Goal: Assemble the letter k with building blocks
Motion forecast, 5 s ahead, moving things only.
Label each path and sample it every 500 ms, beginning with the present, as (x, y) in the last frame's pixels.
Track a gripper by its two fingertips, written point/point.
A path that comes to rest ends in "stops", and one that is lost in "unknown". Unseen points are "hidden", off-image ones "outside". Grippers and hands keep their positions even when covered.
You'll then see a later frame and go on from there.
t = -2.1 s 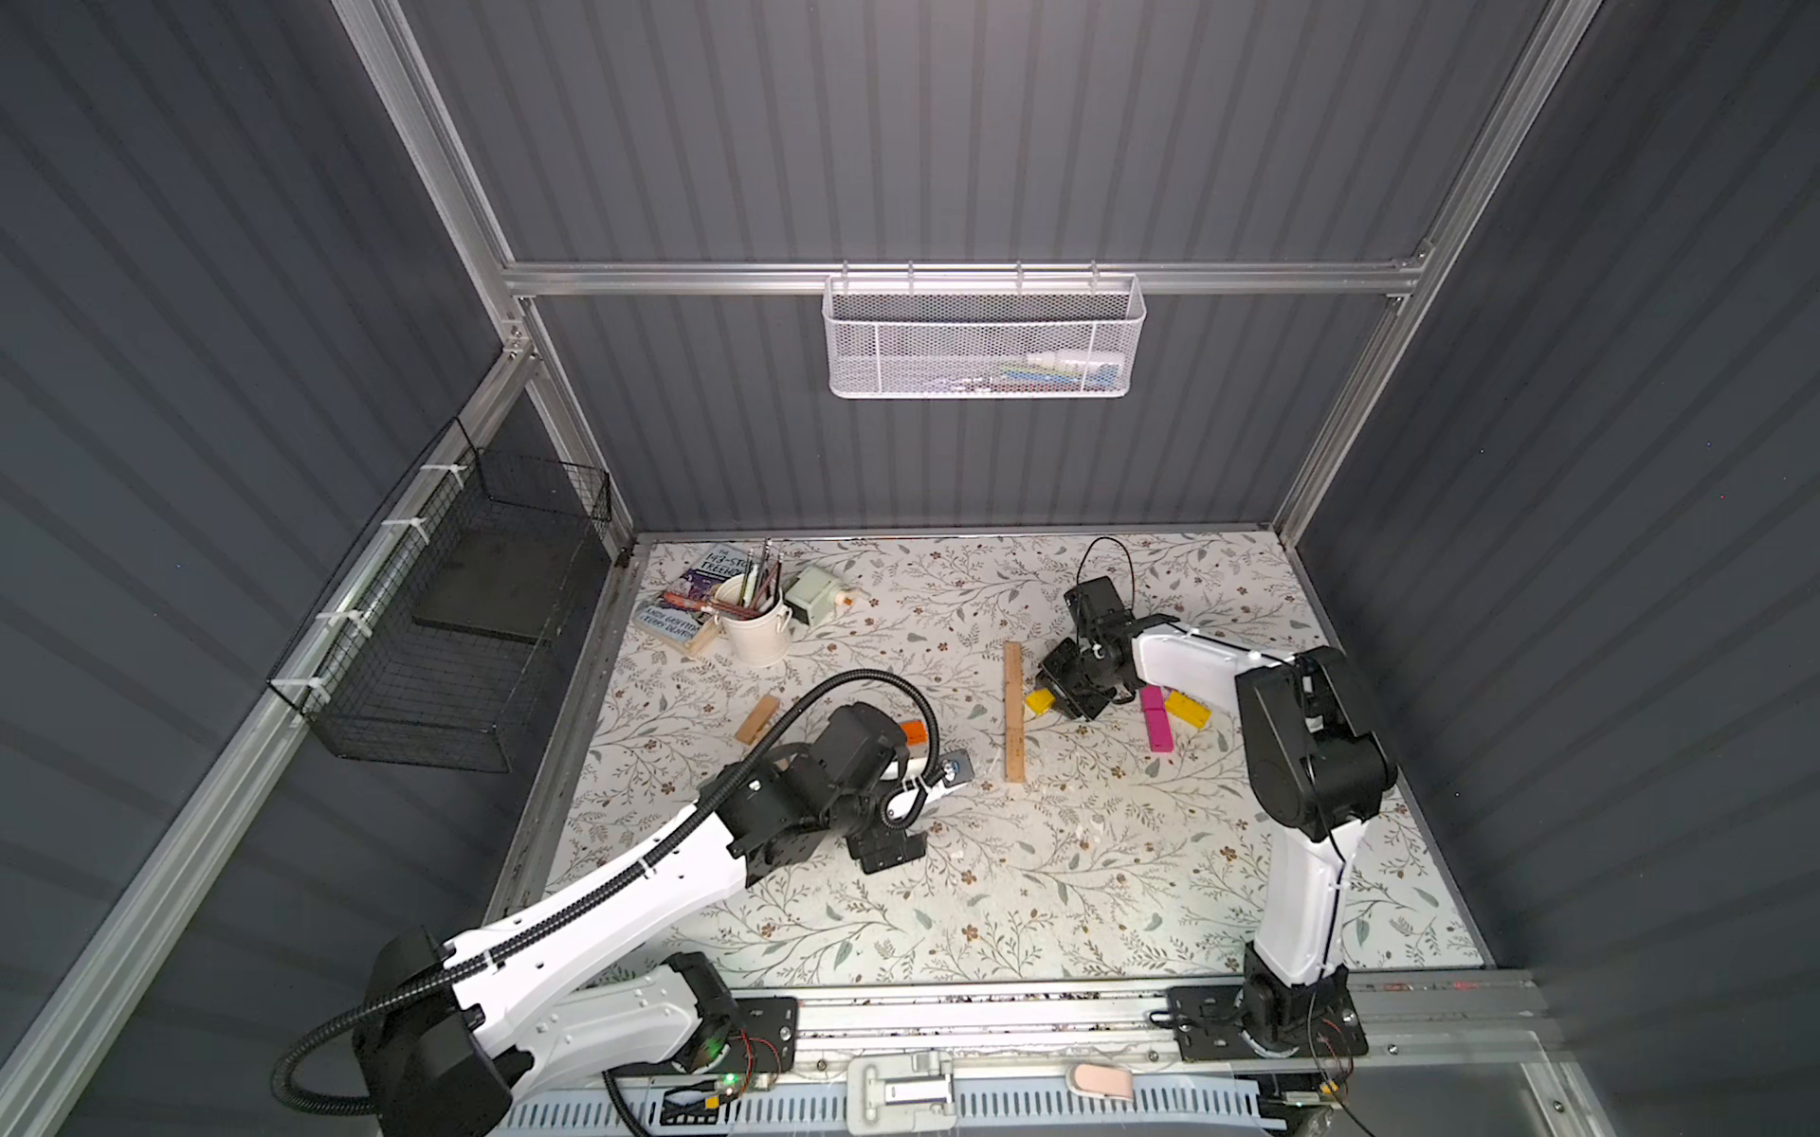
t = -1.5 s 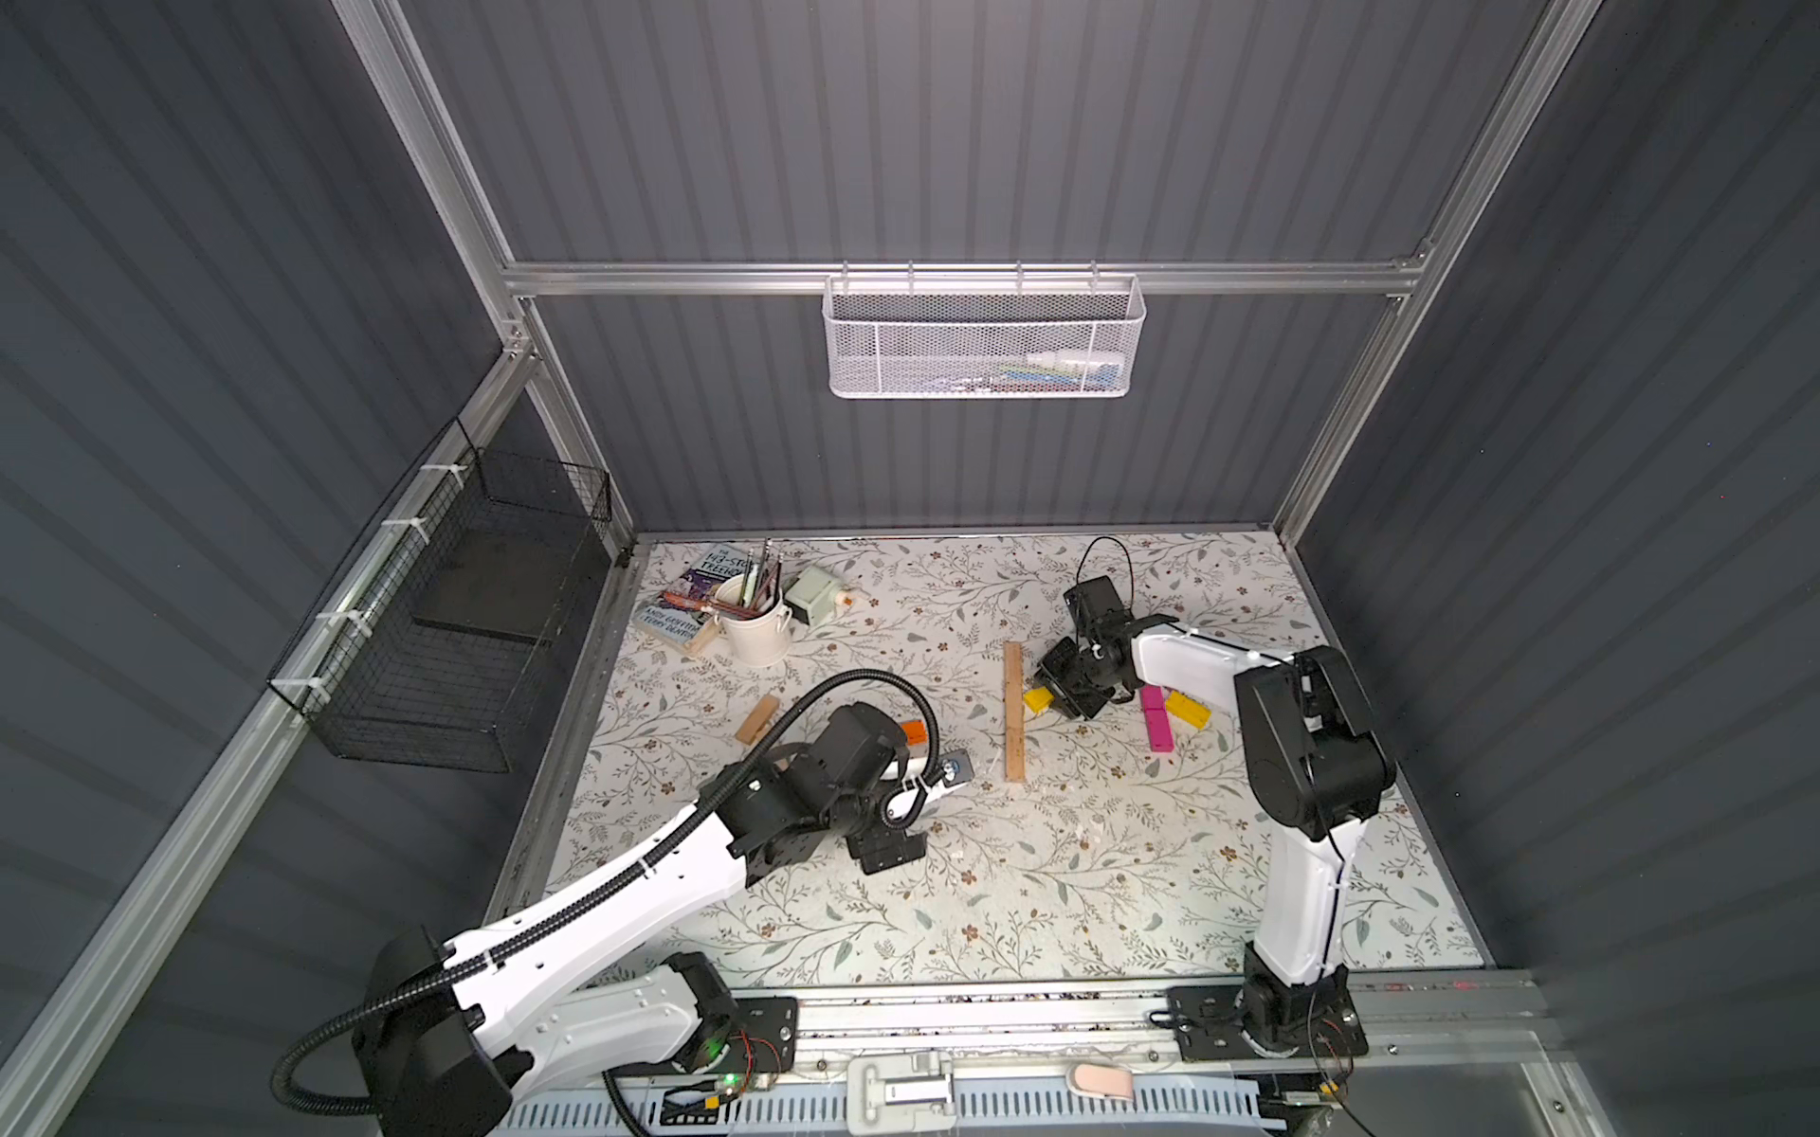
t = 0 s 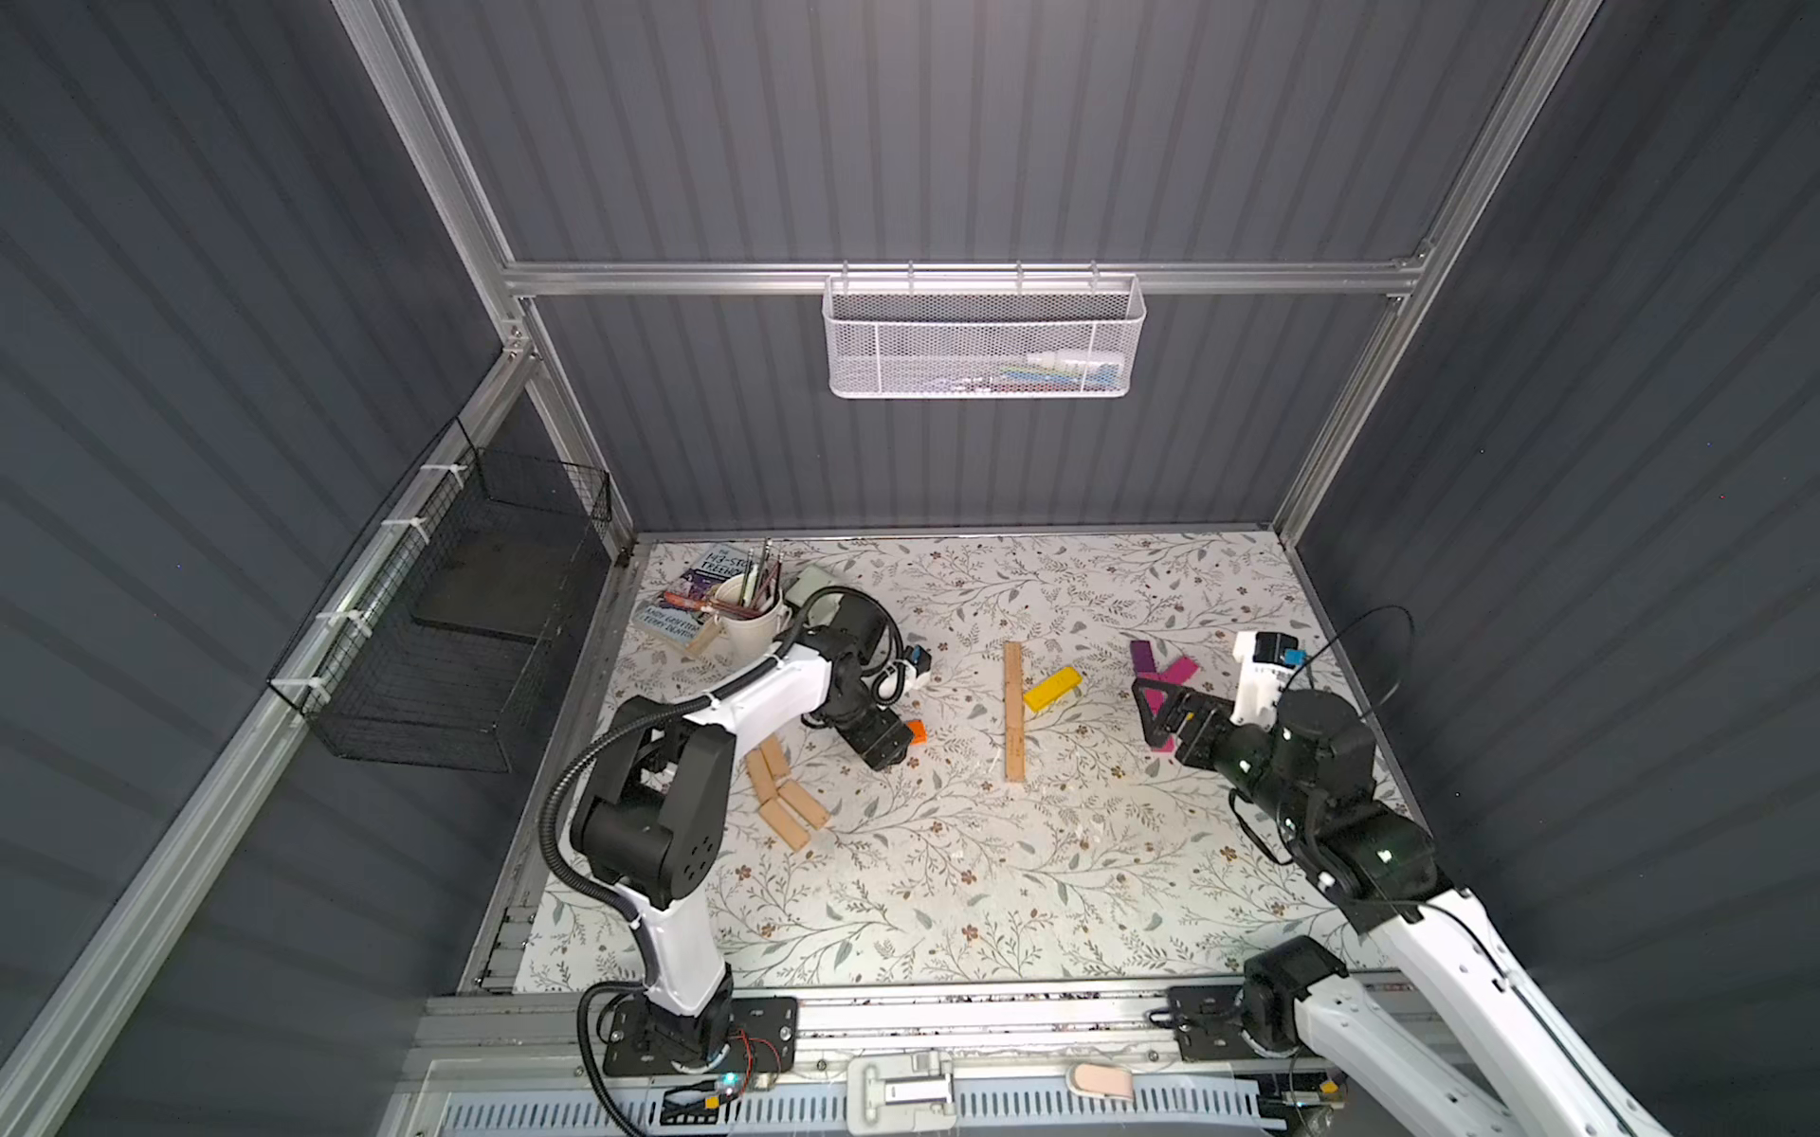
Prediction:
orange block: (899, 739) (896, 742) (905, 725) (950, 714) (1061, 749) (1086, 766) stops
robot's left gripper: (864, 720)/(901, 759) (888, 721)/(907, 749) (895, 735)/(903, 748) (937, 694)/(950, 707) (1069, 753)/(1084, 768) (1082, 755)/(1097, 770) (1080, 751)/(1102, 774) (980, 669)/(1018, 703) (919, 741)/(943, 807) (918, 751)/(936, 822) (917, 752)/(935, 826)
robot's right gripper: (1135, 683)/(1194, 698) (1142, 689)/(1203, 701) (1145, 688)/(1206, 703) (1161, 683)/(1225, 708) (1214, 693)/(1277, 735) (1213, 702)/(1278, 745) (1204, 707)/(1268, 749) (1144, 715)/(1199, 749) (1097, 739)/(1144, 762) (1069, 754)/(1107, 773) (1071, 761)/(1099, 778)

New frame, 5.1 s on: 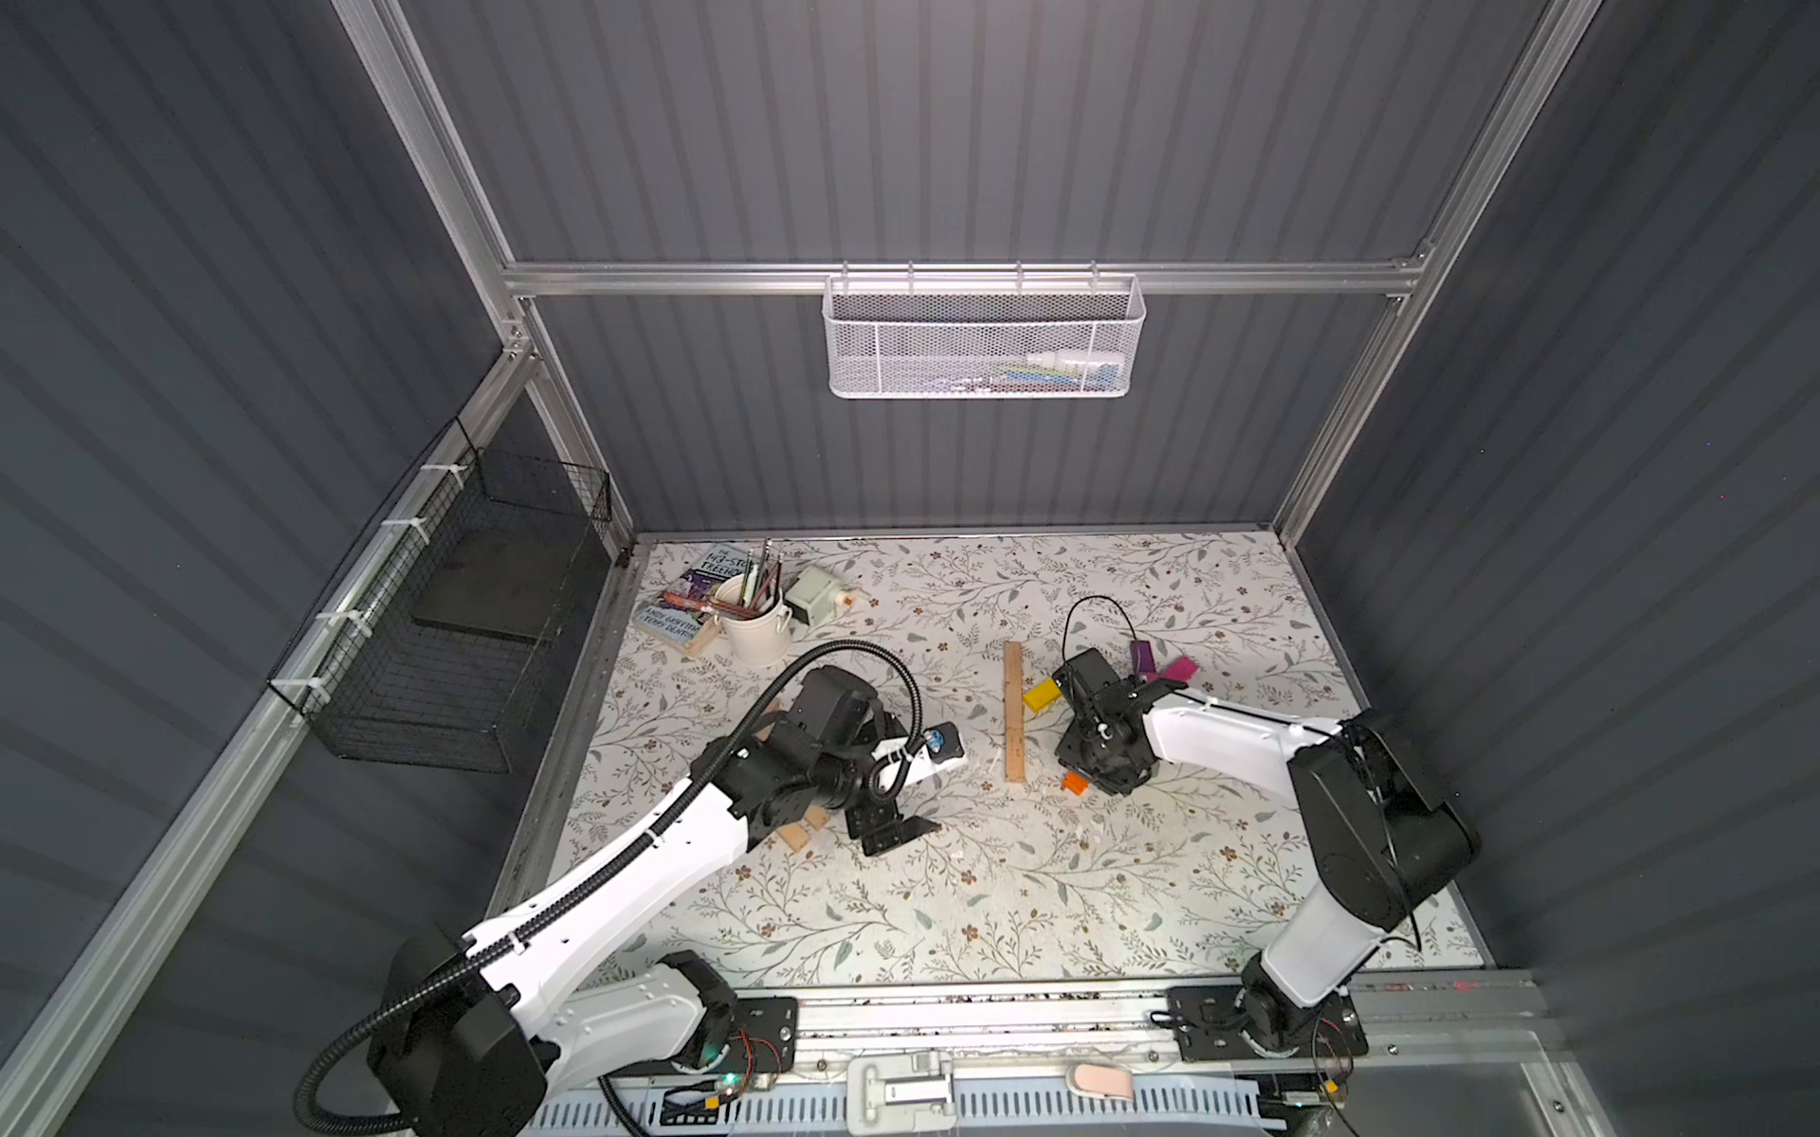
orange block: (1089, 767) (1096, 758) (1086, 755) (1072, 754) (1061, 759) (1061, 758) (1061, 756) (1063, 754) (1060, 746) stops
robot's right gripper: (1073, 761)/(1097, 776) (1080, 760)/(1101, 765) (1068, 721)/(1087, 709) (1068, 764)/(1080, 750) (1057, 771)/(1072, 751) (1062, 756)/(1080, 734) (1064, 771)/(1082, 751) (1069, 772)/(1082, 755) (1065, 759)/(1076, 743) stops

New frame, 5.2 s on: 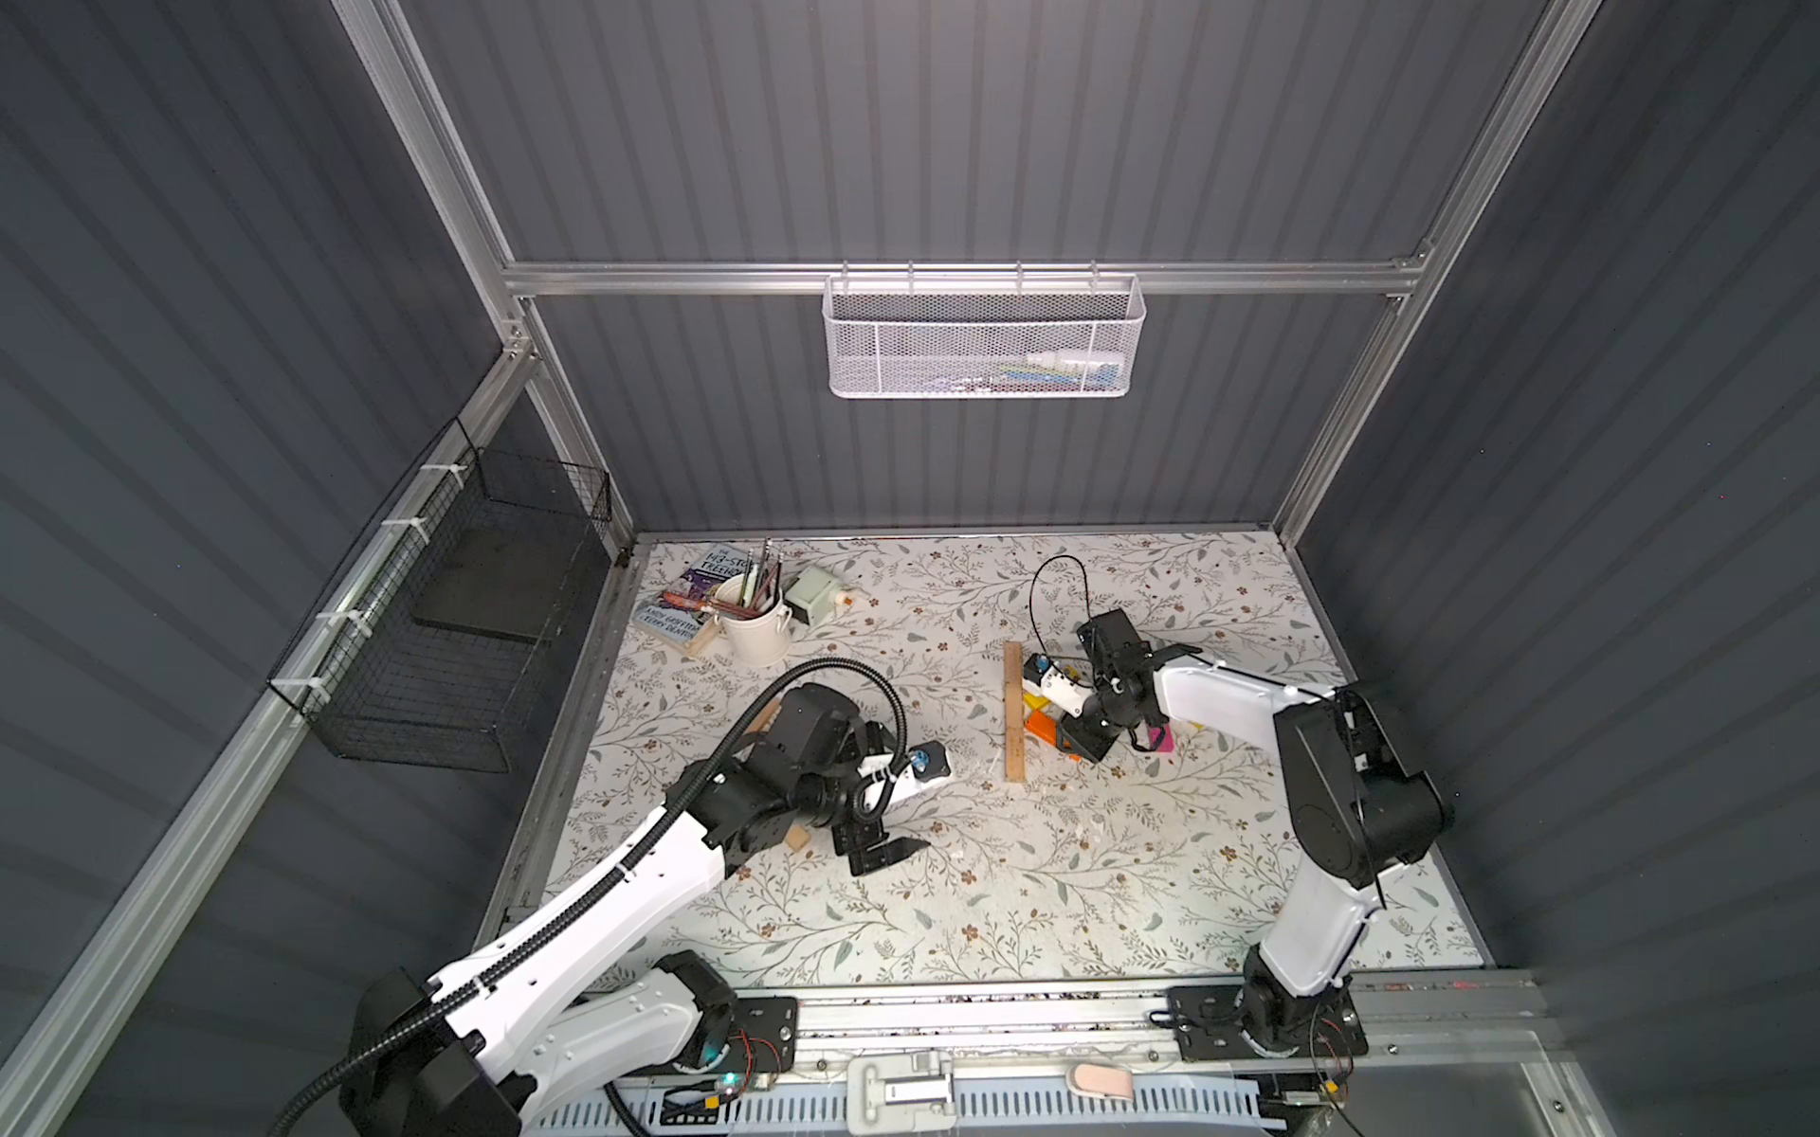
robot's left gripper: (908, 760)/(925, 844) (907, 760)/(925, 843) (907, 760)/(925, 843) (899, 754)/(919, 836) (881, 741)/(908, 821) (878, 737)/(907, 817) (878, 738)/(907, 817) (871, 731)/(905, 806) (801, 703)/(860, 726) (750, 740)/(786, 730) (760, 753)/(792, 744)
robot's right gripper: (1058, 749)/(1070, 733) (1056, 748)/(1068, 732) (1054, 749)/(1068, 731) (1038, 683)/(1072, 670) (1012, 688)/(1072, 693) (1000, 711)/(1066, 705) (1004, 713)/(1069, 706) (998, 684)/(1066, 681) (1058, 653)/(1127, 653) (1004, 692)/(1060, 682) (998, 703)/(1052, 692)

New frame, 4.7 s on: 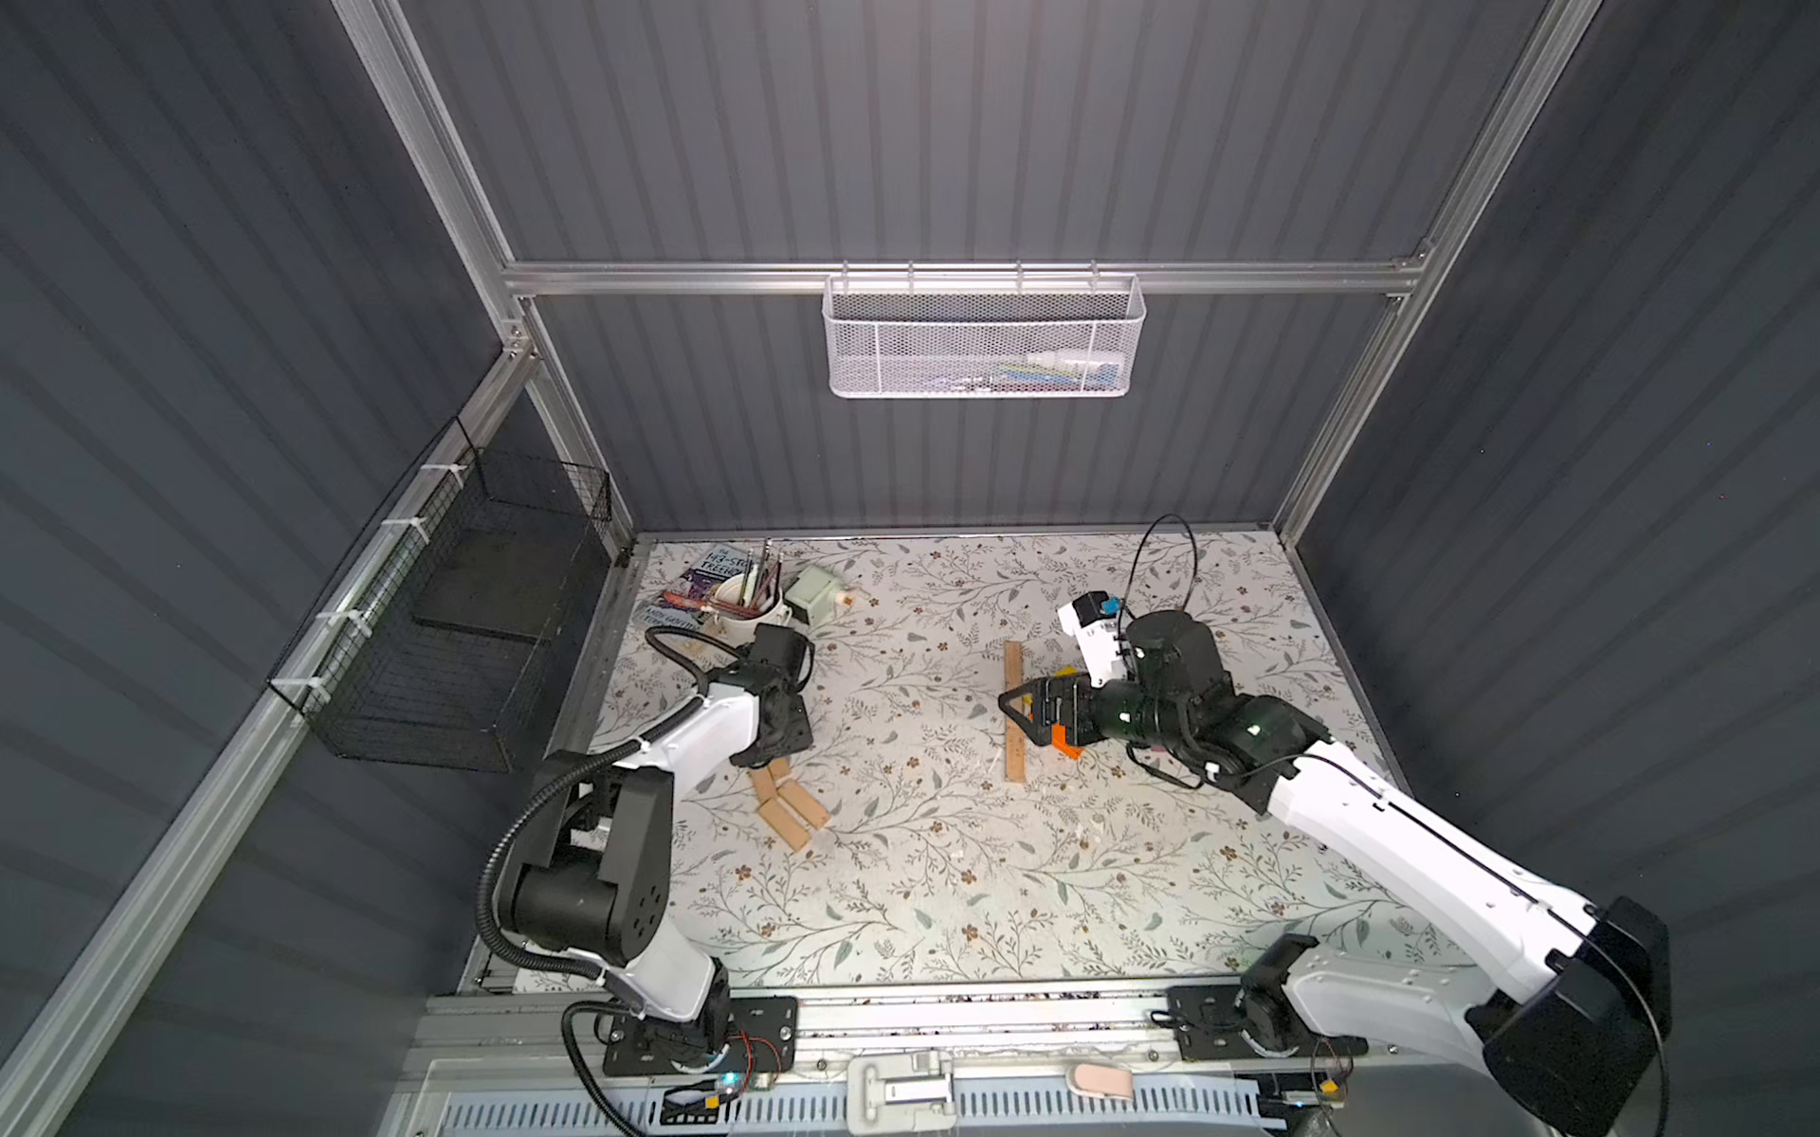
plain wooden block: (776, 756) (776, 756) (779, 756) hidden hidden hidden (893, 671) stops
robot's left gripper: (755, 747)/(789, 737) (764, 751)/(793, 743) (771, 751)/(794, 744) (779, 755)/(795, 751) (845, 691)/(861, 688) (884, 675)/(899, 673) (888, 674)/(903, 673) (883, 675)/(905, 673) (869, 669)/(910, 667) (777, 682)/(829, 671) (738, 770)/(785, 755)

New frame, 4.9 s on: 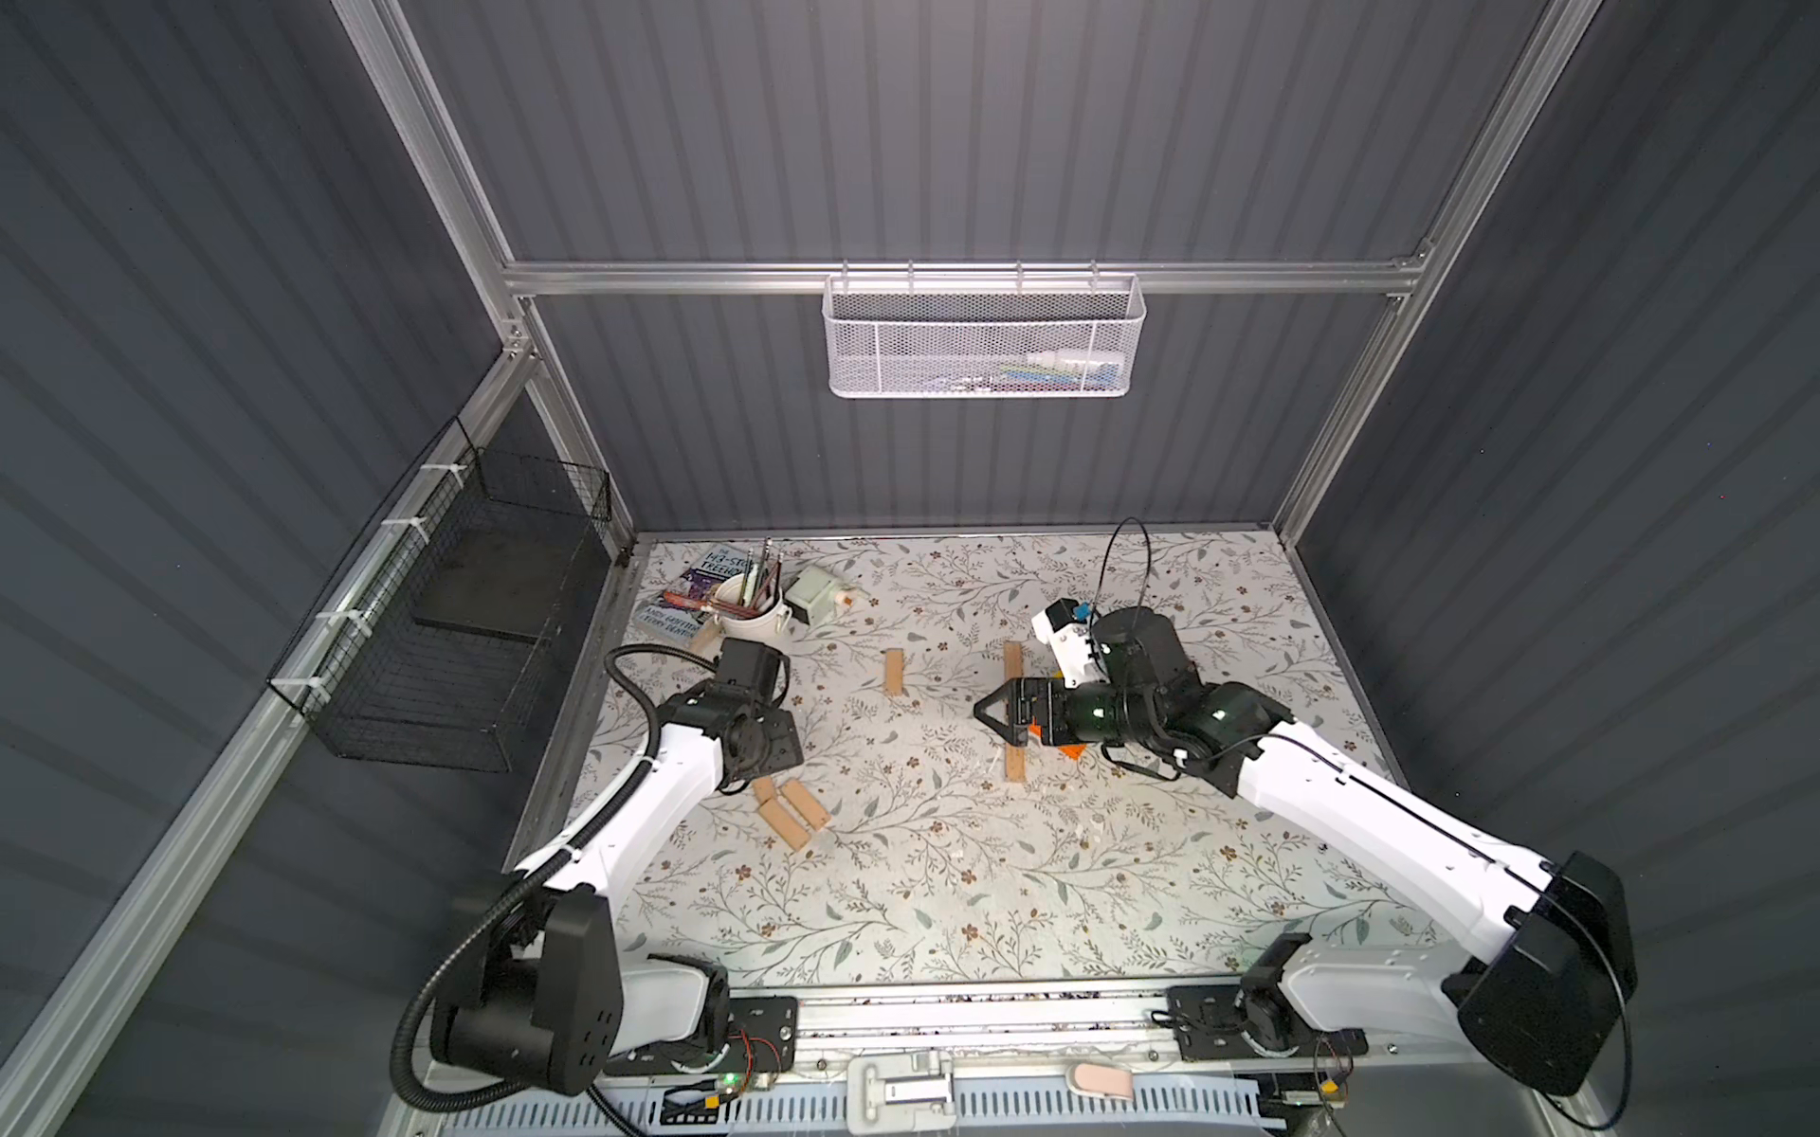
plain wooden block: (759, 773) hidden hidden hidden hidden hidden hidden (887, 725) stops
robot's left gripper: (734, 764)/(785, 748) (747, 782)/(778, 771) (751, 779)/(768, 772) (751, 783)/(772, 774) (763, 768)/(780, 761) (861, 726)/(878, 724) (879, 728)/(895, 728) (880, 725)/(901, 725) (880, 716)/(901, 715) stops

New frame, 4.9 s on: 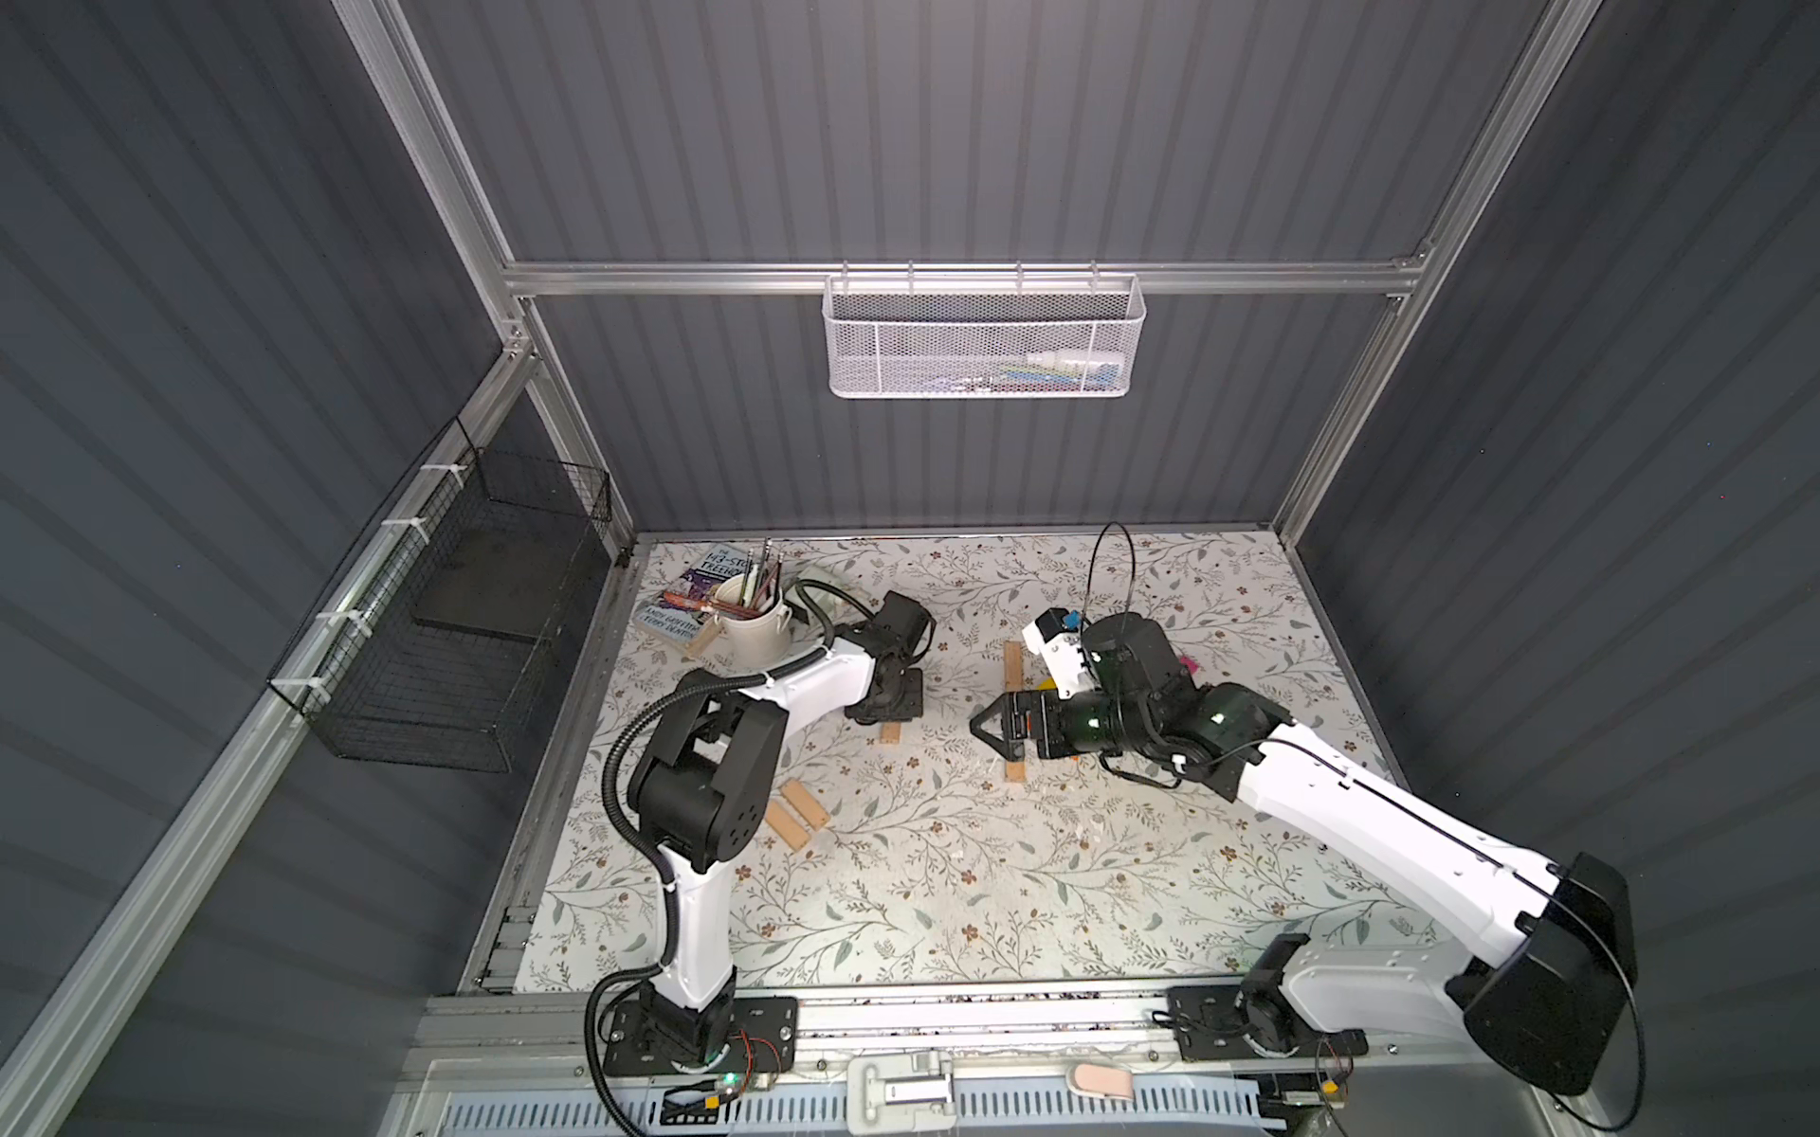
robot's left gripper: (885, 709)/(903, 709) (880, 709)/(900, 708) (880, 711)/(901, 710) (881, 710)/(900, 709) (886, 700)/(905, 698) (880, 700)/(909, 697) (825, 671)/(858, 665) (730, 725)/(780, 719) (727, 727)/(778, 724) (746, 724)/(772, 723) (763, 729)/(778, 727)

